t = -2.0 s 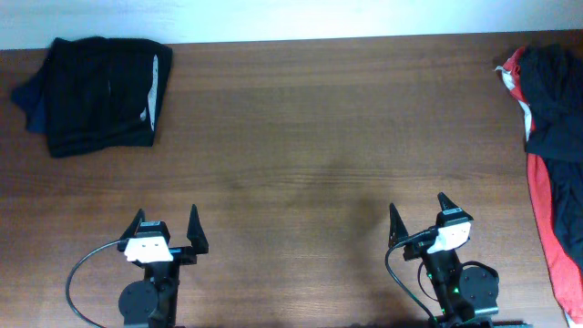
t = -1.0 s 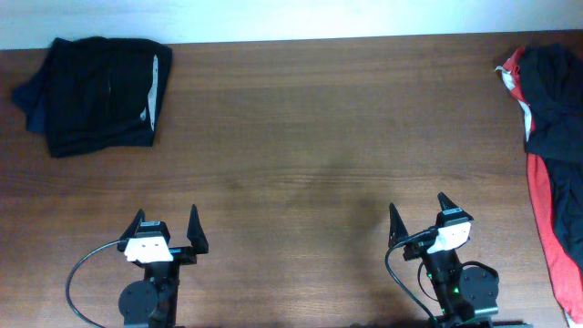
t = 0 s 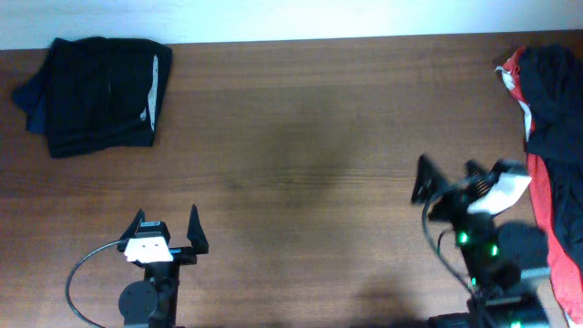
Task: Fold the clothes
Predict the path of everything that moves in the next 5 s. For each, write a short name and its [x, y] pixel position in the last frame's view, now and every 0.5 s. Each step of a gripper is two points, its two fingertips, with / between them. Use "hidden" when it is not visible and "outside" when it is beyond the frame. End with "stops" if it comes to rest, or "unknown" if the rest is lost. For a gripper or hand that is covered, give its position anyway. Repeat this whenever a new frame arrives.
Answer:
dark green t-shirt: [561, 141] [561, 141] [561, 141] [561, 141] [552, 139] [500, 140] [401, 153] [302, 166] stops
robot's right gripper: [421, 160]/[465, 163] [541, 102]/outside [517, 131]/[556, 144] [535, 147]/[553, 155] [560, 126]/[560, 127] [374, 16]/[374, 16] [178, 162]/[214, 132] [391, 194]/[442, 205] [389, 222]/[423, 239] [392, 246]/[407, 254] [393, 241]/[415, 253]

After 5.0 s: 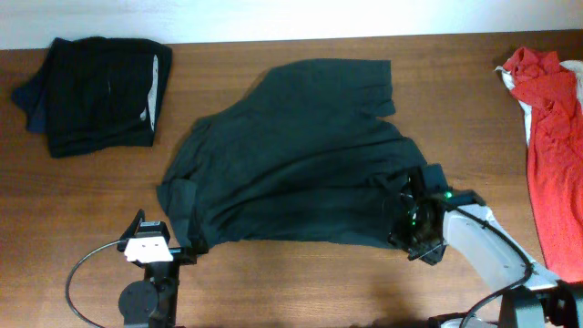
dark green t-shirt: [302, 166] [302, 168] [302, 165] [303, 165] [303, 165] [303, 165] [303, 165] [303, 165] [306, 165] [242, 218] [289, 173]
robot's left gripper: [144, 210]/[193, 206] [144, 210]/[193, 206] [144, 210]/[193, 206] [176, 184]/[223, 198] [185, 196]/[226, 186] [184, 202]/[212, 193] [190, 198]/[197, 196] [187, 196]/[197, 193] [191, 196]/[191, 196] [9, 193]/[9, 193] [149, 54]/[149, 54]
robot's right gripper: [393, 241]/[415, 253] [407, 251]/[407, 252] [447, 223]/[448, 223] [445, 228]/[446, 228] [443, 229]/[443, 230] [442, 228]/[443, 228] [442, 228]/[443, 228] [442, 228]/[443, 228] [443, 229]/[443, 229] [485, 173]/[485, 173] [440, 46]/[441, 46]

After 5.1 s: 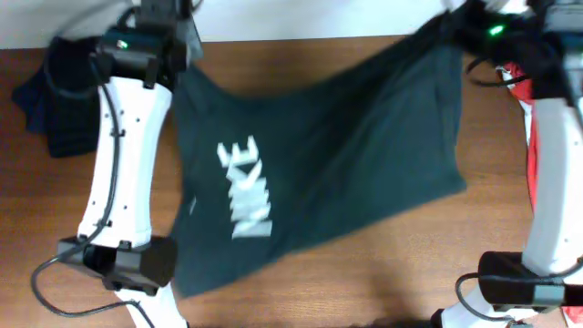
dark green t-shirt: [305, 159] [304, 165] [304, 171] [303, 181] [303, 190] [303, 190] [302, 190] [303, 190] [281, 189] stops
robot's left gripper: [161, 36]/[161, 36] [157, 75]/[157, 75] [141, 155]/[141, 155] [147, 230]/[176, 221] [190, 158]/[191, 158] [198, 156]/[198, 156] [140, 139]/[140, 139] [203, 166]/[203, 166] [125, 170]/[144, 161] [131, 209]/[183, 187] [194, 273]/[235, 264]
robot's right gripper: [451, 15]/[452, 15] [487, 85]/[487, 85] [474, 177]/[474, 177] [439, 225]/[476, 240] [429, 213]/[477, 232] [430, 210]/[477, 229] [430, 208]/[477, 227] [430, 210]/[477, 229] [429, 199]/[476, 217] [436, 218]/[484, 243] [415, 248]/[458, 272]

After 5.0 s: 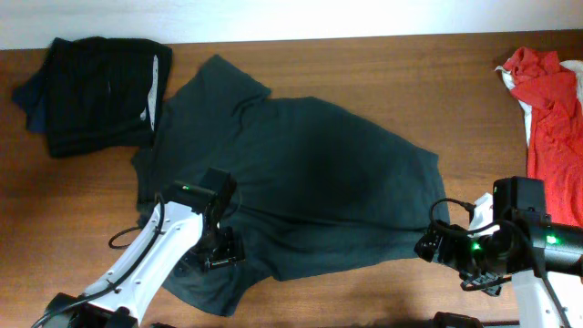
dark green t-shirt: [277, 189] [277, 189] [277, 189] [277, 189] [277, 189] [277, 189] [277, 188] [287, 197] [279, 209] [275, 210] [271, 211]
robot's left gripper: [193, 274]/[235, 265] [190, 276]/[201, 271] [191, 254]/[191, 254] [189, 256]/[189, 256] [187, 254]/[187, 254] [185, 253]/[185, 253] [184, 257]/[184, 257] [146, 245]/[146, 245] [151, 244]/[151, 244] [151, 243]/[153, 242] [149, 239]/[155, 237]
robot's right gripper: [417, 247]/[460, 271] [411, 244]/[453, 267] [415, 228]/[456, 254] [432, 237]/[460, 261] [434, 239]/[449, 252] [427, 239]/[447, 259] [438, 254]/[438, 254] [480, 242]/[485, 247] [451, 201]/[481, 224] [405, 190]/[406, 190] [337, 212]/[366, 206]

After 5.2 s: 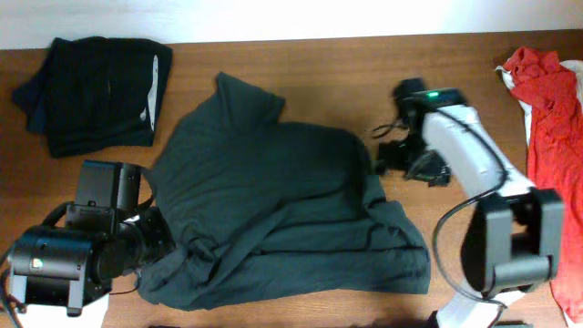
dark green t-shirt: [269, 211] [272, 211] [275, 211] [287, 208] [302, 207] [304, 207] [304, 207] [304, 207] [305, 206] [305, 205] [307, 197]
robot's left gripper: [149, 239]/[155, 237] [149, 239]/[155, 236] [148, 240]/[156, 236] [148, 240]/[156, 236] [140, 234]/[167, 221] [154, 252]/[194, 236] [197, 260]/[215, 254] [199, 243]/[199, 243] [185, 226]/[185, 226] [184, 231]/[184, 231] [179, 204]/[179, 204]
robot's right gripper: [382, 177]/[425, 185] [370, 184]/[400, 195] [388, 184]/[388, 184] [435, 137]/[436, 138] [458, 106]/[502, 127] [422, 193]/[471, 211] [411, 230]/[457, 250] [406, 244]/[447, 272] [401, 249]/[431, 281] [421, 254]/[428, 262] [435, 240]/[436, 240]

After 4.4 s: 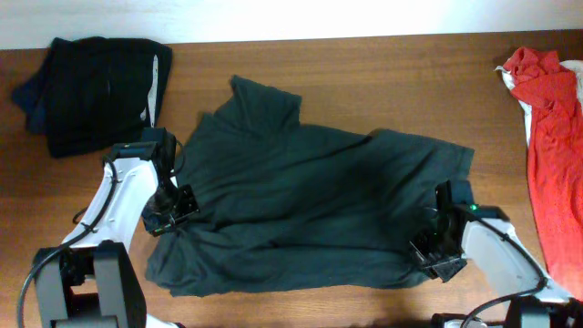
dark green t-shirt: [305, 206] [307, 199] [309, 192] [307, 179] [307, 173] [307, 168] [307, 168] [306, 174] [305, 181] [292, 192] [272, 206]
robot's left gripper: [185, 230]/[185, 230] [179, 210]/[179, 210] [179, 205]/[179, 205] [183, 190]/[183, 190] [193, 175]/[193, 175] [194, 200]/[228, 187] [197, 213]/[197, 213] [185, 214]/[185, 214] [215, 216]/[215, 216] [192, 240]/[192, 240] [158, 207]/[198, 183]
robot's right gripper: [414, 261]/[421, 269] [433, 240]/[437, 243] [405, 256]/[418, 268] [431, 236]/[432, 236] [442, 188]/[445, 191] [426, 180]/[445, 188] [415, 206]/[418, 207] [429, 211]/[440, 217] [417, 211]/[417, 211] [422, 237]/[422, 237] [426, 211]/[451, 223]

